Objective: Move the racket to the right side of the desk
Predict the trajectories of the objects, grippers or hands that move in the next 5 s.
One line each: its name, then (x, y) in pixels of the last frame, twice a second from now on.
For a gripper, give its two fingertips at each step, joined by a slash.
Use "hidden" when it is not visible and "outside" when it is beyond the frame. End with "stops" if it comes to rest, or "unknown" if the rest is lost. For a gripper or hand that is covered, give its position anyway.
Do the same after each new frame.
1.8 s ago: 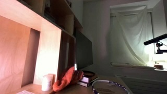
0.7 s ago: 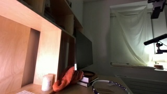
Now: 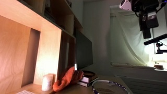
gripper: (147, 38)/(152, 28) (134, 50)/(135, 48) (122, 58)/(120, 61) (118, 60)/(114, 64) (116, 64)/(110, 66) (109, 86)/(93, 84) outside/(80, 91) outside outside outside outside

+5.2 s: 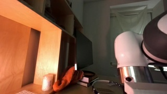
white and blue tennis racket: (111, 90) (111, 90) (109, 90) (108, 89) (109, 89) (113, 89) (117, 89) (122, 89) (124, 89) (113, 85) (115, 85)

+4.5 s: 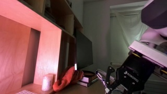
white and blue tennis racket: (113, 85) (115, 85) (117, 85) (119, 85) (122, 85) (120, 86) (124, 86) (127, 84) (128, 82) (126, 78) (118, 74)
gripper: outside outside outside outside/(108, 92) outside outside outside outside (146, 90)/(140, 87) (141, 82)/(136, 80) (133, 75)/(129, 72)

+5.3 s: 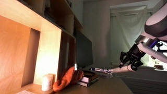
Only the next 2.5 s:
white and blue tennis racket: (111, 71) (106, 71) (102, 73) (103, 80) (105, 80) (105, 80)
gripper: (125, 70)/(121, 68) (118, 68)/(113, 65) (116, 69)/(111, 66) (117, 69)/(106, 62) (116, 70)/(104, 62) (113, 70)/(101, 62)

